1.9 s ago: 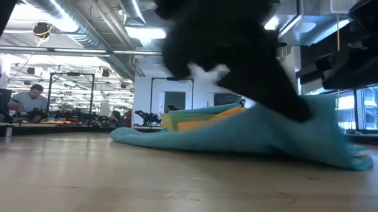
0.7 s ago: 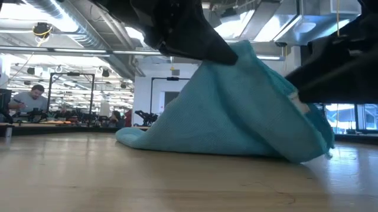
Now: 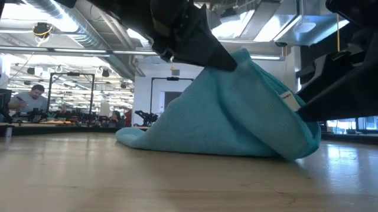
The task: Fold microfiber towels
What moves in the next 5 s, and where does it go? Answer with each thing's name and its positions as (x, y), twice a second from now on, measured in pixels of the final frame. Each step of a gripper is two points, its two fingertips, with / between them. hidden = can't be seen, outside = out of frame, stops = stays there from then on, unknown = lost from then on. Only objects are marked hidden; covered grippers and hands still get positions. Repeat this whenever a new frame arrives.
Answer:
light blue microfiber towel: (232, 117) (230, 117) (228, 117) (220, 102) (211, 83) (191, 97) (167, 119) (167, 130) (169, 135) (168, 138) (166, 140)
robot's left gripper: (235, 67)/(235, 67) (234, 67)/(234, 67) (233, 67)/(233, 67) (232, 63)/(232, 63) (158, 24)/(158, 24) (128, 28)/(128, 28) (145, 86)/(145, 86) (156, 109)/(156, 109) (159, 120)/(159, 120) (158, 114)/(160, 115) (127, 99)/(113, 103)
robot's right gripper: (306, 115)/(285, 111) (273, 88)/(263, 94) (274, 113)/(271, 114) (305, 134)/(304, 134) (372, 37)/(370, 37) (247, 73)/(247, 73) (220, 104)/(220, 104) (215, 121)/(215, 121) (216, 127)/(216, 127) (222, 115)/(223, 113) (240, 91)/(224, 92)

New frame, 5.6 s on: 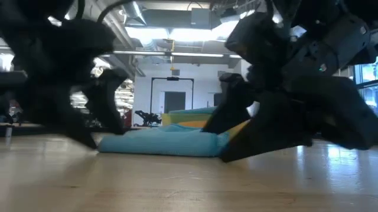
light blue microfiber towel: (164, 142) (165, 141) (167, 140) (176, 119) (186, 133) (192, 132) (197, 119) (199, 124) (203, 114) (214, 107) (217, 126)
robot's left gripper: (123, 133)/(100, 145) (134, 148)/(112, 169) (127, 154)/(126, 154) (119, 97)/(119, 97) (117, 119)/(117, 119) (136, 120)/(136, 120) (157, 95)/(157, 95) (170, 108)/(170, 108) (161, 106)/(161, 106) (138, 46)/(138, 46) (159, 116)/(159, 116)
robot's right gripper: (224, 158)/(204, 138) (215, 158)/(206, 142) (215, 153)/(214, 152) (262, 123)/(261, 123) (262, 122)/(261, 122) (254, 128)/(254, 128) (253, 108)/(253, 108) (236, 117)/(236, 117) (248, 113)/(248, 113) (291, 61)/(290, 61) (258, 121)/(258, 121)

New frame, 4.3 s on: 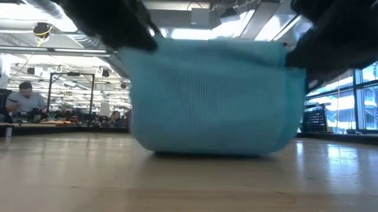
light blue microfiber towel: (214, 96) (214, 124) (221, 129) (227, 135) (227, 134) (226, 134) (226, 134) (226, 135) (226, 136) (230, 135) (230, 132)
robot's left gripper: (144, 62)/(144, 62) (156, 90)/(156, 90) (170, 116)/(170, 116) (169, 135)/(168, 133) (177, 103)/(174, 100) (194, 100)/(191, 98) (200, 109)/(198, 108) (201, 113)/(196, 117) (199, 134)/(196, 145) (202, 124)/(199, 137) (206, 104)/(200, 124)
robot's right gripper: (290, 73)/(290, 74) (265, 106)/(265, 107) (252, 131)/(252, 131) (255, 141)/(255, 142) (252, 137)/(253, 139) (259, 114)/(260, 118) (262, 80)/(256, 85) (257, 140)/(238, 129) (246, 161)/(237, 147) (242, 151)/(241, 151) (241, 129)/(241, 128)

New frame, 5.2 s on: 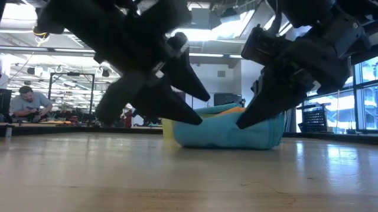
light blue microfiber towel: (229, 131) (229, 131) (230, 131) (231, 134) (234, 135) (248, 126) (253, 121) (249, 122) (243, 117) (229, 90) (216, 78)
robot's left gripper: (208, 101)/(200, 123) (201, 116)/(194, 139) (201, 127)/(197, 146) (199, 143)/(199, 144) (203, 144)/(203, 144) (219, 125)/(219, 125) (225, 107)/(225, 107) (221, 110)/(221, 110) (215, 114)/(215, 114) (208, 64)/(208, 64) (200, 74)/(200, 74)
robot's right gripper: (240, 125)/(239, 125) (238, 124)/(238, 124) (238, 123)/(238, 123) (247, 107)/(239, 110) (263, 111)/(245, 108) (261, 132)/(249, 122) (263, 116)/(262, 115) (284, 128)/(268, 123) (277, 134)/(274, 132) (252, 68)/(252, 68) (229, 70)/(230, 70)

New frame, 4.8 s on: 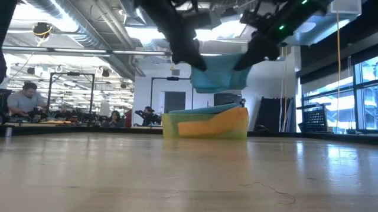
light blue microfiber towel: (220, 73) (210, 85) (202, 100) (201, 115) (203, 121) stops
robot's left gripper: (204, 70)/(204, 70) (196, 78)/(196, 78) (192, 97)/(191, 97) (182, 113)/(182, 114) (186, 106)/(183, 110) (187, 59)/(187, 58) outside outside outside (89, 9)/(89, 9) (89, 18)/(89, 17)
robot's right gripper: (236, 69)/(237, 68) (223, 78)/(223, 77) (219, 104)/(219, 104) (220, 118)/(220, 116) (225, 108)/(224, 105) (230, 56)/(231, 60) (264, 29)/(264, 30) (296, 18)/(296, 18) (311, 6)/(311, 6) (305, 23)/(304, 23) (300, 34)/(300, 34)

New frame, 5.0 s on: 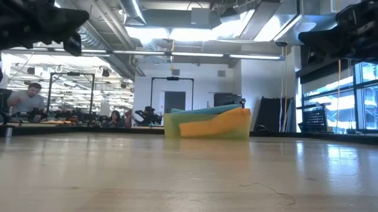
robot's right gripper: (300, 34)/(300, 34) (293, 40)/(293, 40) stops

